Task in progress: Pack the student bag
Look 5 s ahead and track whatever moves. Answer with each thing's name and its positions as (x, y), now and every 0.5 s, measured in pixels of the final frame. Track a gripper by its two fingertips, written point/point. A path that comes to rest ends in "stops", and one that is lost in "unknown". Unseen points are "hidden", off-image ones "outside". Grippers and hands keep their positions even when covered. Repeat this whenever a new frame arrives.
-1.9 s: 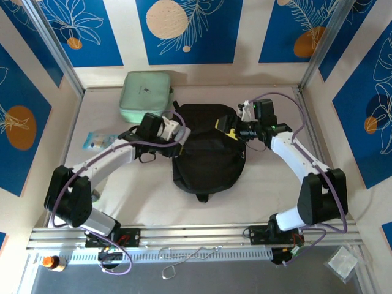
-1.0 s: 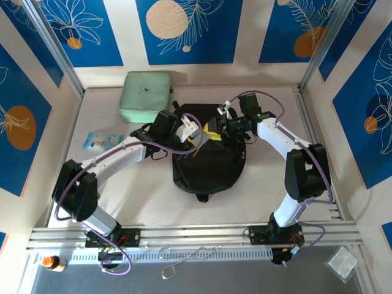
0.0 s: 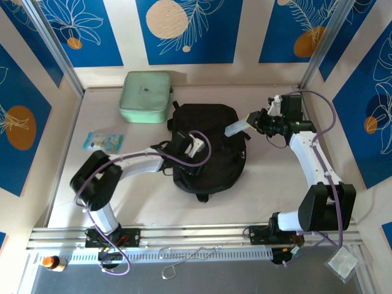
black backpack: (208, 148) (223, 143) (224, 143) (225, 143) (226, 144) (228, 146) stops
translucent plastic case: (239, 126) (250, 132) (252, 133) (253, 133) (249, 132) (243, 134) (241, 142) (240, 149) stops
left gripper: (203, 171)/(197, 166) (225, 170)/(219, 165) (222, 152)/(215, 147) (222, 142)/(212, 138) (226, 147)/(212, 144) (230, 152)/(216, 148) (230, 153)/(217, 149) (222, 152)/(216, 149) (223, 151)/(217, 149) (224, 154)/(217, 150) (222, 154)/(216, 150)
right gripper: (246, 122)/(249, 117) (256, 129)/(259, 124) (258, 129)/(261, 125) (259, 130)/(263, 125) (256, 129)/(259, 124) (250, 130)/(253, 126) (246, 138)/(250, 133) (247, 146)/(251, 141) (248, 148)/(251, 143) stops

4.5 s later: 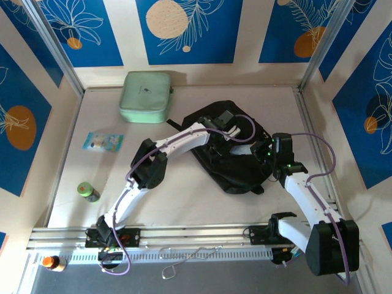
translucent plastic case: (243, 149) (242, 148) (237, 145) (234, 143) (230, 140) (225, 137) hidden hidden hidden hidden hidden
left gripper: (224, 154)/(217, 150) (222, 154)/(216, 150) (221, 153)/(215, 149) (219, 151)/(214, 148) (219, 151)/(213, 147) (218, 150)/(212, 146) (217, 149)/(211, 146) (207, 145)/(203, 142) (192, 139)/(189, 135) (183, 135)/(181, 131) (180, 134)/(178, 130)
right gripper: (251, 149)/(254, 144) (250, 149)/(253, 144) (245, 149)/(245, 142) (246, 151)/(243, 141) (238, 142)/(239, 136) (231, 138)/(235, 134) (231, 138)/(234, 134) (225, 139)/(227, 134) (213, 140)/(213, 134) (206, 145)/(205, 138) (204, 150)/(201, 143)

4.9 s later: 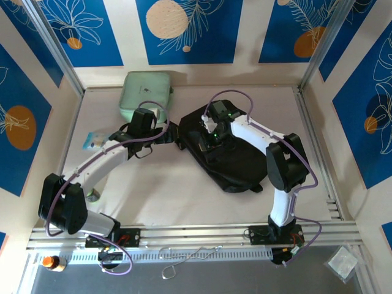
black backpack: (227, 145) (227, 145) (227, 145) (228, 145) (228, 145) (228, 145) (228, 146) (228, 146) (223, 137) stops
left gripper: (179, 134)/(177, 129) (187, 135)/(184, 131) (194, 137)/(191, 133) (199, 140)/(196, 135) (204, 144)/(201, 138) (206, 145)/(203, 139) (204, 145)/(202, 139) (202, 145)/(200, 139) (197, 122)/(195, 117) (180, 118)/(172, 115) (142, 141)/(109, 140)
right gripper: (203, 151)/(200, 144) (209, 148)/(205, 142) (214, 146)/(210, 140) (215, 146)/(211, 139) (217, 145)/(212, 139) (222, 142)/(217, 137) (234, 136)/(229, 131) (245, 130)/(241, 126) (245, 125)/(242, 120) (246, 117)/(249, 109) (263, 140)/(269, 129)

